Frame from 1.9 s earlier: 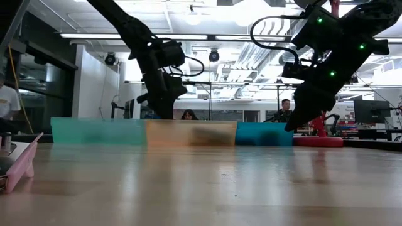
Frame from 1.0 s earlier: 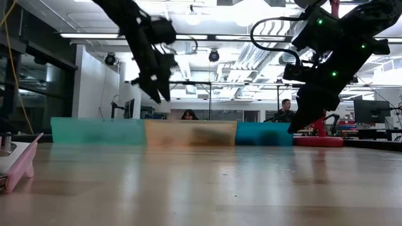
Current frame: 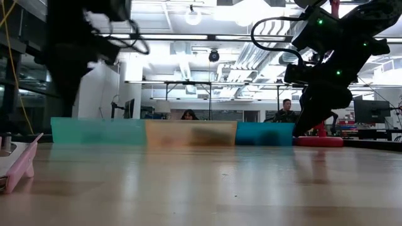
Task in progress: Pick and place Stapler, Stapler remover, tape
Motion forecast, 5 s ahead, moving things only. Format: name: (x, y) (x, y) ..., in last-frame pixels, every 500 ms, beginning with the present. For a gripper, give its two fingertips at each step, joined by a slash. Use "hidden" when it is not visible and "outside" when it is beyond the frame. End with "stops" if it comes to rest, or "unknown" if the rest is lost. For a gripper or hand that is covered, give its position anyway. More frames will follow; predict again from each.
pink tape roll: hidden hidden hidden hidden hidden hidden hidden (135, 91) (194, 75) (203, 56) (211, 36)
robot's left gripper: (67, 101)/(70, 105) (9, 111)/(10, 116) outside outside outside outside (84, 105)/(85, 105) (137, 95)/(139, 96) (193, 78)/(194, 78) (210, 48)/(211, 48) (214, 37)/(215, 35)
robot's right gripper: (295, 137)/(294, 134) (295, 137)/(295, 135) (296, 137)/(296, 136) (300, 137)/(298, 135) (299, 136)/(297, 134) (295, 134)/(294, 131) (283, 124)/(282, 123) (267, 106)/(265, 108) (257, 92)/(254, 92) (235, 45)/(234, 50) (225, 24)/(220, 31)

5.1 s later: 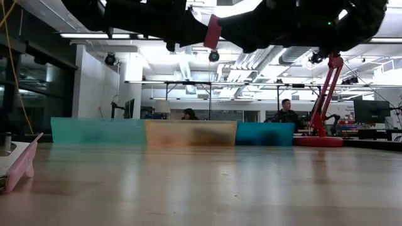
pink tape roll: (213, 32) (212, 33) (215, 45) (244, 82) (243, 96) (243, 109) (245, 117) (247, 125) (248, 131) (249, 135) (249, 137)
robot's left gripper: (214, 37)/(215, 36) (214, 40)/(215, 39) (209, 50)/(213, 47) (197, 61)/(206, 60) (192, 72)/(201, 71) (176, 95)/(186, 95) (172, 96)/(181, 97) (173, 97)/(182, 98) (174, 98)/(183, 98) (174, 98)/(183, 99) (167, 104)/(176, 105)
robot's right gripper: (219, 22)/(215, 29) (208, 22)/(206, 28) (208, 42)/(207, 43) (235, 84)/(236, 84) (246, 99)/(247, 100) (243, 118)/(243, 118) (247, 129)/(246, 129) (249, 130)/(248, 130) (248, 130)/(247, 130) (251, 120)/(250, 121) (255, 104)/(255, 106)

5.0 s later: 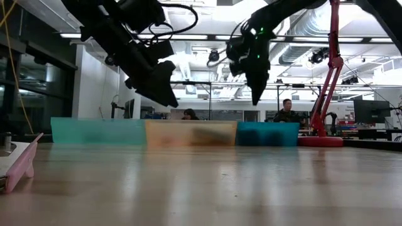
blue tape roll: hidden hidden hidden hidden hidden hidden hidden hidden hidden (117, 49) (201, 37)
robot's left gripper: (167, 104)/(176, 105) (151, 102)/(159, 103) (149, 99)/(157, 98) (78, 117)/(88, 114) outside outside outside outside outside (123, 51)/(124, 52) (201, 37)/(203, 37)
robot's right gripper: (255, 104)/(255, 106) (245, 81)/(244, 84) (259, 83)/(255, 86) (294, 94)/(286, 97) (309, 93)/(297, 97) (309, 94)/(297, 96) (309, 94)/(297, 96) (308, 94)/(297, 96) (307, 91)/(295, 94) (298, 58)/(285, 62) (276, 38)/(262, 41)

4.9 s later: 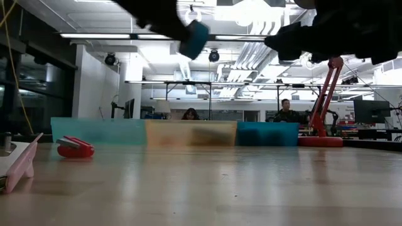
blue tape roll: (194, 40) (221, 31) (228, 32) (228, 38) (230, 69) (258, 94) (267, 102) (274, 113) (279, 125) (279, 131) (275, 133)
robot's left gripper: (190, 41)/(191, 41) (220, 29)/(221, 28) (225, 32)/(227, 31) (221, 39)/(225, 39) (213, 49)/(219, 51) (191, 69)/(196, 74) (170, 86)/(175, 91) (168, 89)/(172, 95) stops
robot's right gripper: (282, 39)/(267, 42) (256, 23)/(247, 27) (234, 17)/(225, 22) (228, 35)/(227, 36) (226, 68)/(225, 68) (251, 96)/(251, 96) (258, 99)/(258, 99) (272, 121)/(272, 121) (274, 122)/(275, 122) (274, 124)/(275, 125) (270, 123)/(270, 124)

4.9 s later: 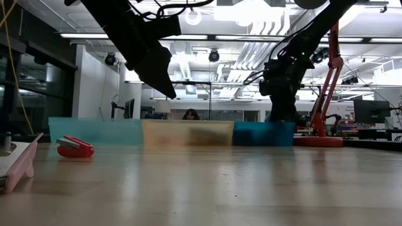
small red stapler: (75, 148) (75, 148) (75, 148) (75, 148) (75, 148) (75, 148) (75, 148) (75, 148) (75, 148) (75, 148) (88, 144)
robot's left gripper: (168, 90)/(173, 95) (169, 90)/(173, 95) (169, 90)/(173, 95) (169, 90)/(173, 95) (164, 93)/(168, 98) (141, 108)/(144, 113) (119, 121)/(118, 126) (89, 130)/(82, 130) (86, 131)/(77, 126) (85, 129)/(73, 127) (74, 150)/(58, 154)
robot's right gripper: (271, 123)/(271, 124) (267, 123)/(268, 124) (270, 121)/(272, 122) (268, 93)/(271, 95) (259, 80)/(260, 83) (257, 89)/(254, 91) (288, 86)/(278, 90) (319, 115)/(304, 116) (329, 122)/(313, 123) stops

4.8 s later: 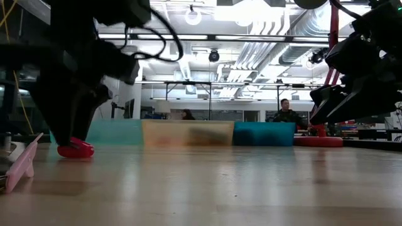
small red stapler: (75, 148) (106, 139) (137, 131) (159, 122) (177, 111) (183, 111) (179, 120) (179, 131) (180, 137) stops
robot's left gripper: (79, 141)/(65, 142) (73, 152)/(61, 155) (90, 151)/(87, 153) (182, 102)/(185, 104) (192, 104)/(195, 105) (182, 112)/(185, 112) (177, 121)/(180, 120) (174, 122)/(182, 121) (180, 101)/(184, 94) (150, 88)/(142, 75) (131, 68)/(105, 57)

